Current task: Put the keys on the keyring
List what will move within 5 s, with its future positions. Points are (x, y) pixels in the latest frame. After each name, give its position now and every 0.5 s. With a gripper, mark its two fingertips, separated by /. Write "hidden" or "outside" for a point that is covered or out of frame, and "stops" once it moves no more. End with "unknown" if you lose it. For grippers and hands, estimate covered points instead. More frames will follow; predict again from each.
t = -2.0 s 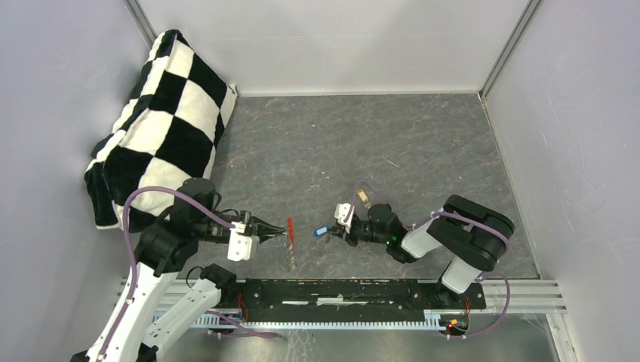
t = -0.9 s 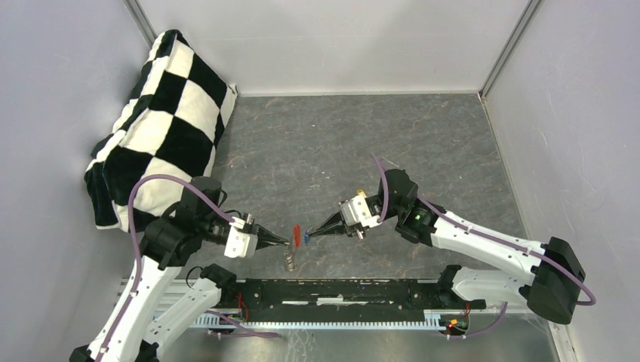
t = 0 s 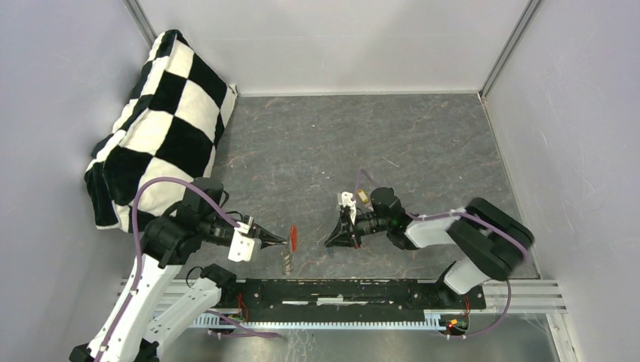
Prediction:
key with blue tag: (328, 245) (326, 230) (324, 214) (321, 216) (321, 217) (321, 217) (321, 217) (320, 216) (320, 216) (315, 223) (309, 230)
robot's right gripper: (325, 244)/(325, 244) (321, 225)/(321, 225) (324, 219)/(324, 218) (324, 222)/(332, 203) (325, 201)/(338, 183) (327, 218)/(342, 198) (326, 219)/(335, 203) (328, 212)/(328, 211) (326, 215)/(326, 215) (320, 220)/(320, 220) (310, 226)/(310, 226)

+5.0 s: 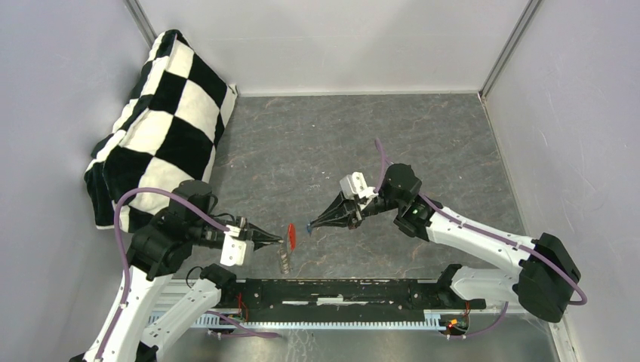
key with blue tag: (310, 229) (302, 235) (296, 238) (294, 240) stops
robot's right gripper: (311, 225)/(311, 225) (302, 235)/(302, 235) (296, 237)/(296, 237) (295, 236)/(295, 236) (294, 236)/(294, 236) (294, 240)/(294, 240) (293, 240)/(293, 240) stops

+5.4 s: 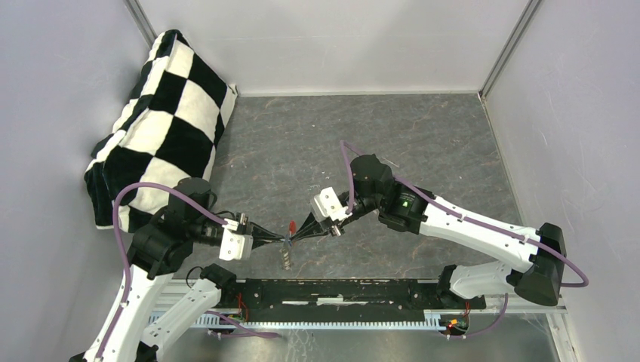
key with blue tag: (289, 241) (289, 241) (289, 240) (290, 240) (291, 236) (292, 222) (293, 222) (292, 222) (293, 225) (297, 243) (312, 268)
robot's left gripper: (284, 239)/(284, 239) (284, 240)/(284, 240) (283, 240)/(283, 240) (283, 241)/(283, 241) (283, 238)/(283, 238) (288, 227)/(288, 227) stops
robot's right gripper: (290, 240)/(290, 240) (291, 241)/(291, 241) (287, 240)/(287, 240) (281, 237)/(281, 237) (275, 230)/(275, 230) (275, 219)/(272, 212) (277, 220)/(272, 209) (279, 219)/(274, 209) (275, 219)/(269, 207) (271, 218)/(264, 204) (288, 195)/(284, 178)

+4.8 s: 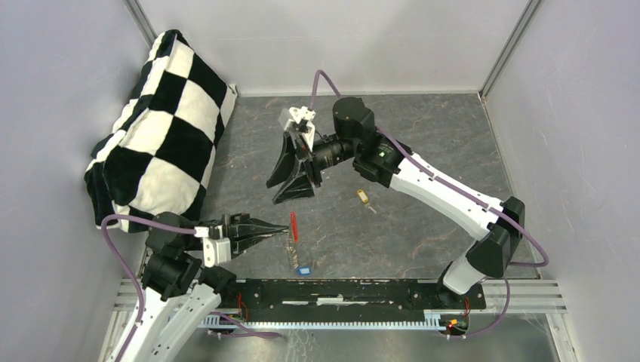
keyring with red tag and metal rings: (293, 240) (294, 238) (292, 244) (289, 246) (286, 248) (286, 249) (285, 248) (286, 248) (287, 251) (290, 255) (293, 254)
key with blue tag: (303, 271) (327, 262) (327, 262) (329, 265) hidden hidden hidden hidden (315, 246) (309, 239) (304, 238)
robot's left gripper: (289, 227)/(289, 227) (289, 227)/(289, 227) (287, 235)/(287, 235) (284, 238)/(284, 238) (282, 239)/(282, 239) (282, 241)/(282, 241) (281, 240)/(281, 240) (281, 239)/(281, 239) (284, 244)/(284, 244) (286, 248)/(286, 248) (289, 247)/(289, 247)
robot's right gripper: (273, 199)/(268, 185) (321, 233)/(321, 207) (333, 268)/(331, 252) (332, 271)/(329, 261) (330, 273)/(328, 266) (329, 277)/(326, 268) (328, 275)/(326, 271) (324, 263)/(324, 263) (314, 243)/(314, 243) (310, 237)/(310, 237) (305, 235)/(305, 235)

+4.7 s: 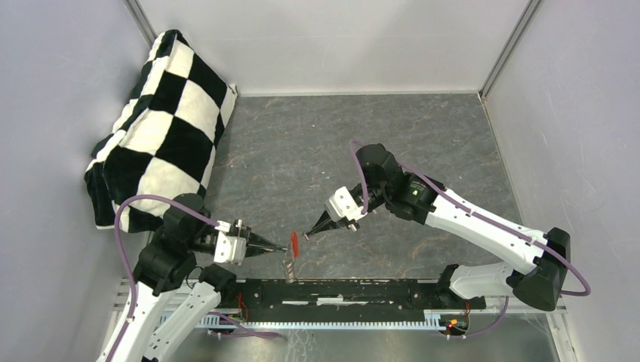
keyring with red tag and metal rings: (291, 256) (294, 252) (295, 252) (294, 253) (293, 253) (293, 254) (292, 256) (292, 257) (293, 256) (294, 252) (295, 244)
key with blue tag: (307, 236) (303, 239) (299, 244) (297, 244) (295, 245) (294, 245) (293, 244) (292, 240) (289, 233) (286, 230) (281, 223)
robot's left gripper: (286, 249)/(286, 249) (289, 246)/(289, 246) (290, 243)/(290, 243) (289, 244)/(289, 244) (289, 244)/(289, 244) (289, 244)/(289, 244) (289, 245)/(289, 245) (289, 246)/(289, 246) (289, 242)/(289, 242) (289, 240)/(289, 240) (290, 221)/(290, 221)
robot's right gripper: (307, 234)/(307, 234) (302, 237)/(302, 237) (300, 242)/(300, 242) (298, 243)/(298, 243) (297, 244)/(297, 244) (294, 244)/(294, 244) (290, 243)/(290, 243) (283, 240)/(283, 240) (282, 243)/(279, 239) (280, 242)/(276, 236) (277, 223)/(273, 216)

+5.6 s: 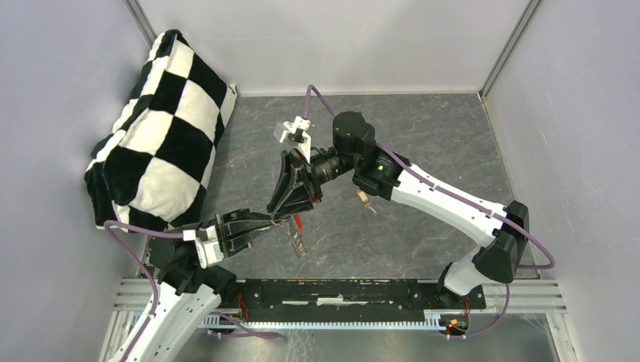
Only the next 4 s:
keyring with red tag and metal rings: (296, 233) (296, 235) (296, 235) (295, 234) (294, 234) (293, 233) (292, 227) (291, 218) (291, 211)
key with blue tag: (274, 215) (273, 214) (273, 214) (273, 214) (274, 213) (275, 214) (275, 209) (273, 201) (272, 196)
robot's left gripper: (287, 216)/(287, 216) (286, 215)/(286, 215) (286, 215)/(286, 215) (286, 215)/(286, 215) (286, 215)/(286, 215) (285, 217)/(285, 217) (284, 215)/(284, 215) (281, 199)/(281, 199) (281, 197)/(281, 197)
robot's right gripper: (271, 218)/(267, 211) (270, 216)/(265, 208) (270, 216)/(265, 207) (271, 216)/(266, 208) (273, 213)/(268, 205) (274, 214)/(264, 197) (286, 177)/(280, 144) (308, 198)/(303, 152) (295, 205)/(289, 176)

